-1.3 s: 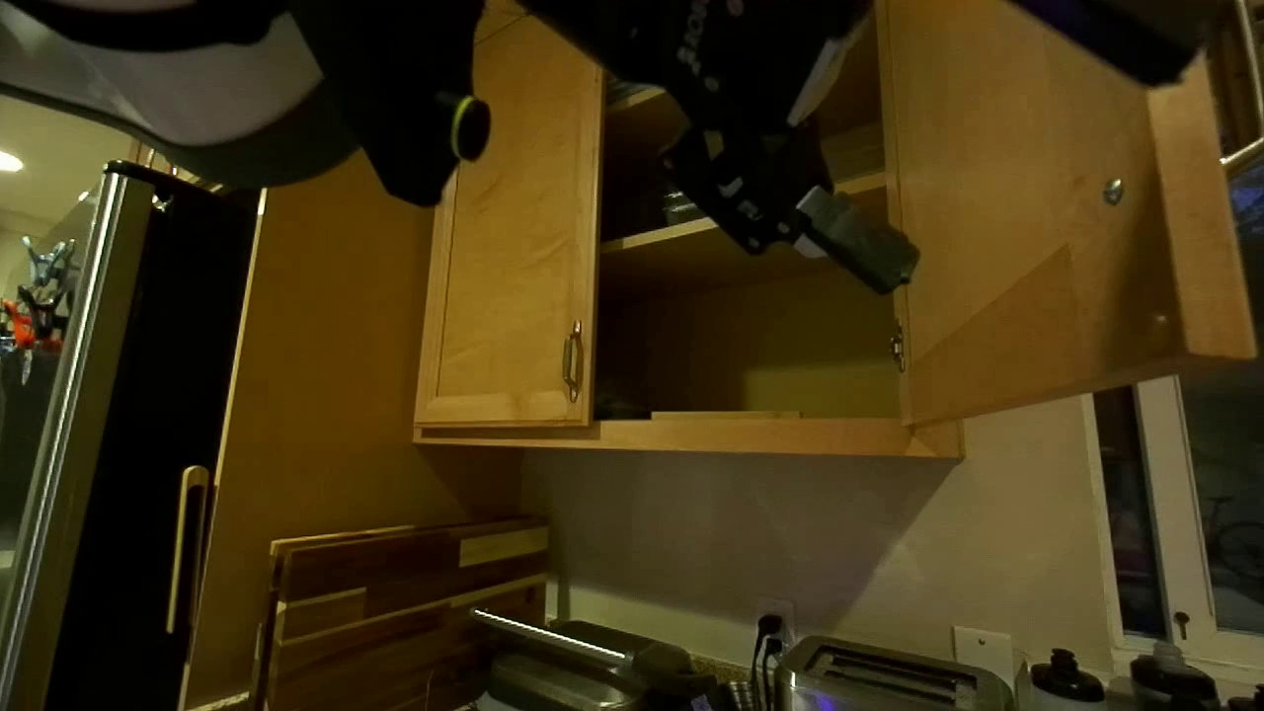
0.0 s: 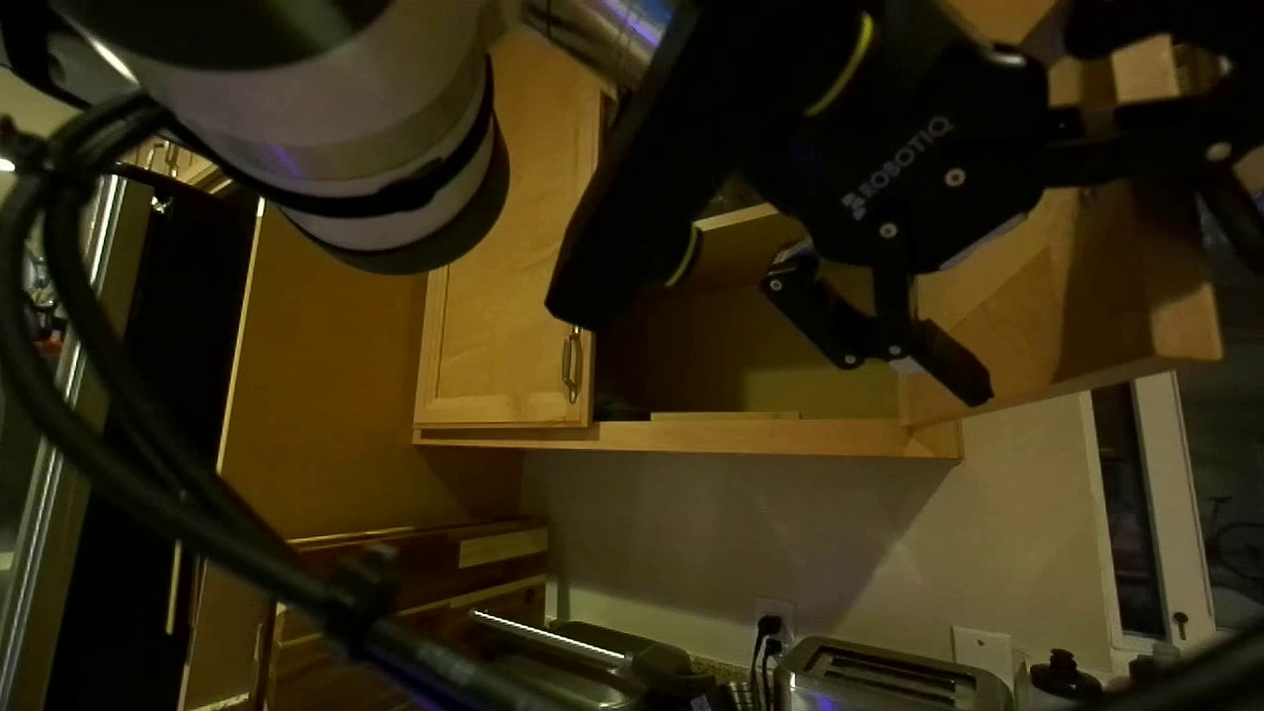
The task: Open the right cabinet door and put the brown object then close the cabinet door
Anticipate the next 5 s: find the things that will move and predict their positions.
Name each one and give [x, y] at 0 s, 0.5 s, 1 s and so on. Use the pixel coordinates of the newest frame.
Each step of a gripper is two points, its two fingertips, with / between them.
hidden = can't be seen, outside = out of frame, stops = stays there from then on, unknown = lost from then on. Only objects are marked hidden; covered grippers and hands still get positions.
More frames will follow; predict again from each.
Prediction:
wooden cabinet door with metal handle: [1047, 174] [1010, 172] [838, 172] [744, 184] [718, 194] [726, 197] [734, 200] [741, 202] [749, 204] stops
gripper: outside/[994, 386] [1212, 302]/[955, 412] [860, 329]/[712, 418] [602, 352]/[513, 420] [504, 364]/[433, 411] [515, 385]/[444, 422] [530, 428]/[461, 447] [588, 416]/[556, 417] [625, 412]/[624, 412] [640, 402]/[639, 402] [631, 453]/[631, 453]

